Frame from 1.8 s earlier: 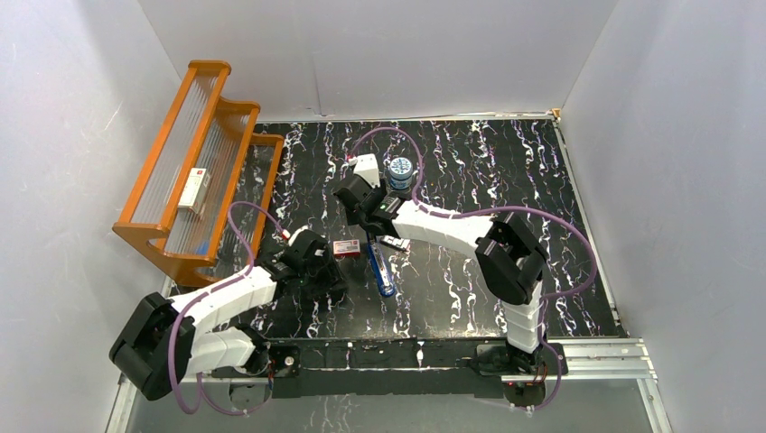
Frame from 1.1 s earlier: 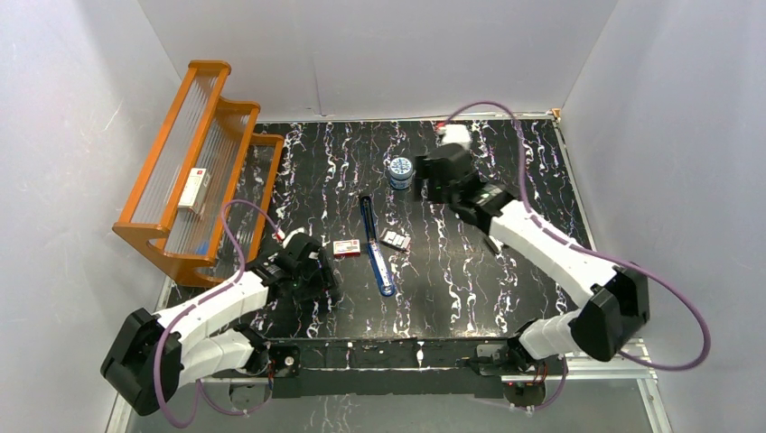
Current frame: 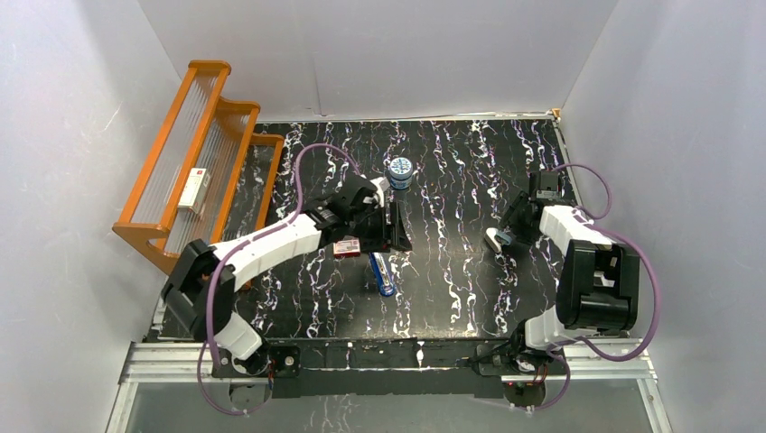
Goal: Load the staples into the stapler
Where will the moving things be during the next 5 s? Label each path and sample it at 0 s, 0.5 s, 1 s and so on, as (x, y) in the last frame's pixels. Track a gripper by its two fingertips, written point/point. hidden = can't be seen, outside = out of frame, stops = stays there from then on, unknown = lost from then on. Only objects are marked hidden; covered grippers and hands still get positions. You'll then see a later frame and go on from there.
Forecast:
small white and light-blue stapler: (497, 240) (492, 243) (492, 244) (493, 244) (492, 239) (490, 235) (488, 233) (484, 233) (473, 239) (455, 256) (448, 263)
robot's left gripper: (393, 249)/(410, 247) (422, 256)/(440, 253) (455, 244)/(475, 246) (473, 243)/(485, 246) (479, 244)/(482, 245) (480, 244)/(480, 244) (479, 242)/(479, 242) (478, 243)/(479, 243) (444, 263)/(457, 263) (433, 267)/(442, 267) (438, 274)/(439, 274)
robot's right gripper: (502, 227)/(519, 238) (490, 247)/(499, 256) (500, 243)/(513, 256) (508, 248)/(521, 263) (507, 248)/(520, 263) (494, 240)/(513, 257) (488, 233)/(503, 247) (489, 234)/(495, 240) (477, 238)/(485, 243) (455, 264)/(464, 267) (450, 267)/(459, 270)

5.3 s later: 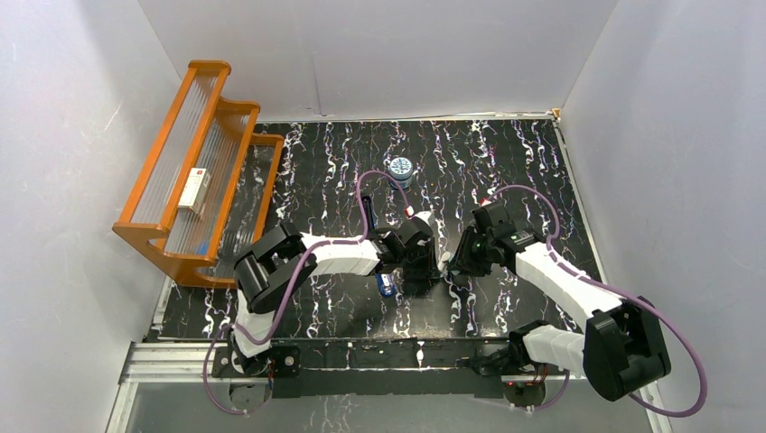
robot's right gripper: (450, 267)/(458, 270) (449, 264)/(458, 266) (446, 267)/(454, 268) (444, 268)/(453, 269) (443, 267)/(452, 268) (441, 265)/(450, 267) (441, 264)/(449, 266) (439, 265)/(448, 267) (443, 263)/(451, 265) (446, 248)/(454, 250) (446, 240)/(455, 242)

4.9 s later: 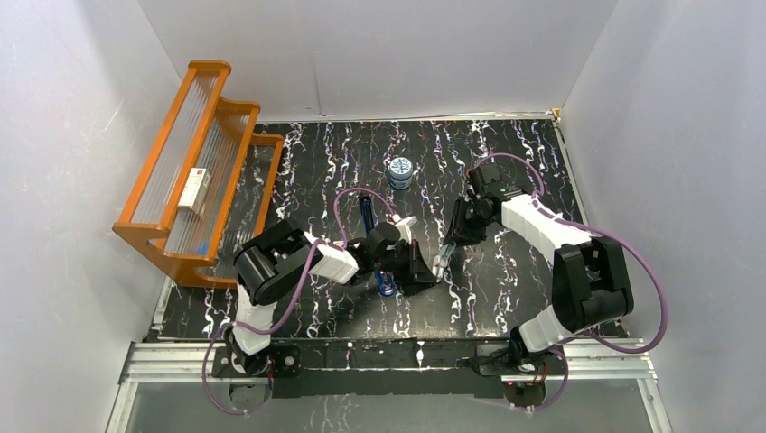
robot's left gripper: (436, 281)/(436, 281) (438, 280)/(438, 280) (441, 280)/(441, 280) (442, 280)/(442, 280) (430, 280)/(441, 278) (407, 266)/(423, 265) (349, 265)/(370, 264) (328, 271)/(351, 270) (313, 246)/(342, 244) (306, 240)/(338, 237) (295, 236)/(327, 230)
robot's right gripper: (446, 241)/(454, 243) (441, 235)/(462, 243) (442, 254)/(464, 264) (442, 259)/(451, 263) (447, 255)/(457, 258) (439, 258)/(449, 259) (437, 257)/(455, 257) (429, 239)/(449, 240) (398, 227)/(409, 228) (388, 220)/(398, 221) (391, 226)/(401, 227)

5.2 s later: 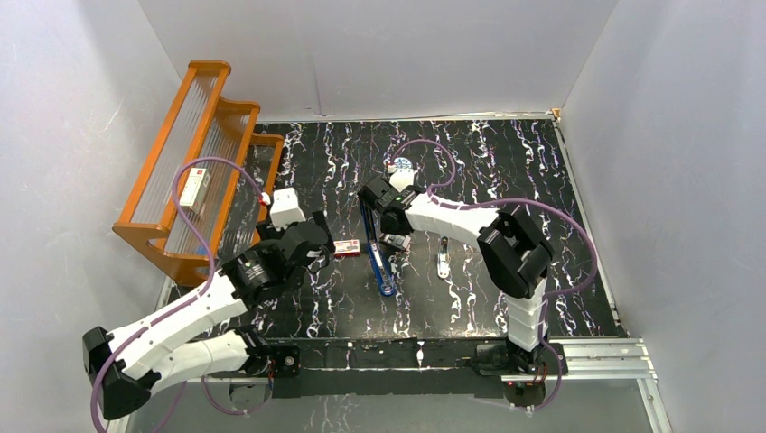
robot's left gripper: (292, 236)/(324, 229) (288, 237)/(321, 230) (289, 238)/(322, 231) (291, 239)/(324, 232) (298, 243)/(330, 237) (306, 249)/(338, 242) (310, 253)/(341, 245) stops
robot's right gripper: (394, 227)/(401, 228) (390, 231)/(399, 231) (390, 232)/(398, 232) (390, 231)/(396, 232) (396, 234)/(402, 235) (404, 270)/(412, 269) (401, 283)/(415, 280) (401, 277)/(416, 276) stops

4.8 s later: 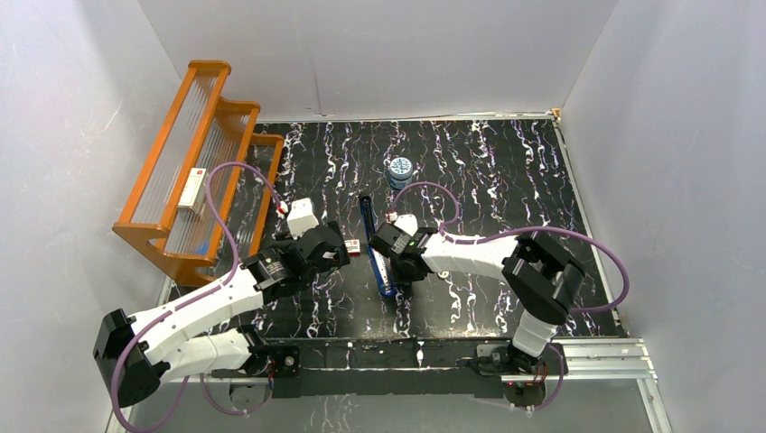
robot's left gripper: (312, 254)/(343, 247) (312, 255)/(343, 248) (312, 255)/(343, 248) (307, 290)/(335, 278) stops
robot's right gripper: (401, 277)/(411, 276) (404, 275)/(410, 274) (405, 270)/(410, 270) (393, 253)/(398, 252) (375, 251)/(380, 250) (375, 256)/(380, 254) stops

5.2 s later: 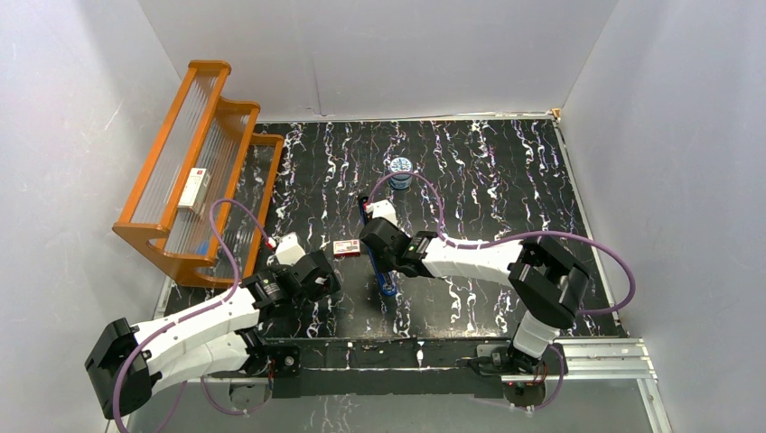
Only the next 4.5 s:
robot's right gripper: (377, 260)/(384, 258) (376, 261)/(385, 257) (377, 260)/(384, 257) (376, 245)/(388, 241) (395, 233)/(406, 230) stops

